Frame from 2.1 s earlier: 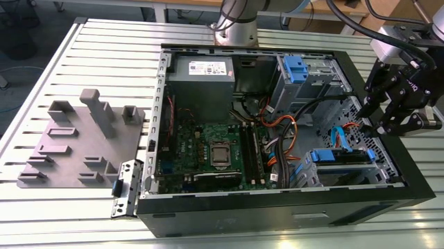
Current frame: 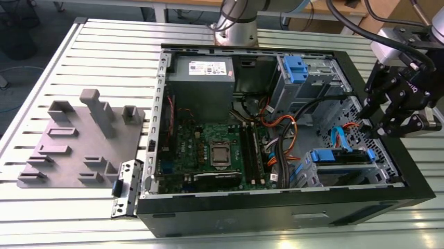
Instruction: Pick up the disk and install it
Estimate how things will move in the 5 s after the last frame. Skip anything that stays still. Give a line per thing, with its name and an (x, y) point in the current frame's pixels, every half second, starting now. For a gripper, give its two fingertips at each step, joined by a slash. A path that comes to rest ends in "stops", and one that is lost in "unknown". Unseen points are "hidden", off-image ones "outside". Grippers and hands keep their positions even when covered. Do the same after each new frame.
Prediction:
black robot gripper: (359, 116)/(370, 136) (358, 117)/(369, 137) (358, 118)/(368, 138) (358, 119)/(368, 139) (357, 121)/(367, 140) (357, 124)/(365, 139) (357, 127)/(363, 138) (356, 130)/(360, 138) (356, 133)/(358, 137) stops

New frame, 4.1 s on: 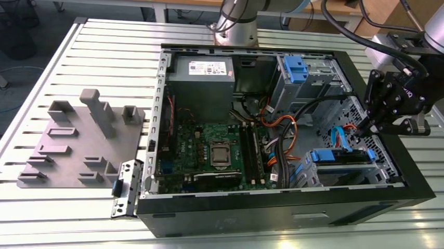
black robot gripper: (356, 133)/(358, 137) (356, 134)/(358, 138) (356, 135)/(358, 138) (356, 136)/(358, 139) (356, 136)/(358, 140) (356, 137)/(358, 141) (356, 138)/(358, 141) (356, 138)/(358, 141) (356, 140)/(358, 143) (357, 142)/(360, 146) (359, 145)/(361, 148)

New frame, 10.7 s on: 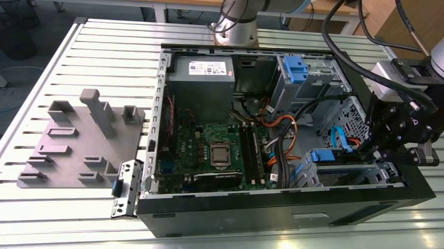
black robot gripper: (360, 153)/(362, 156) (360, 153)/(362, 156) (360, 153)/(362, 156) (359, 152)/(361, 156) (358, 151)/(360, 154) (357, 149)/(359, 153) (356, 148)/(358, 151) stops

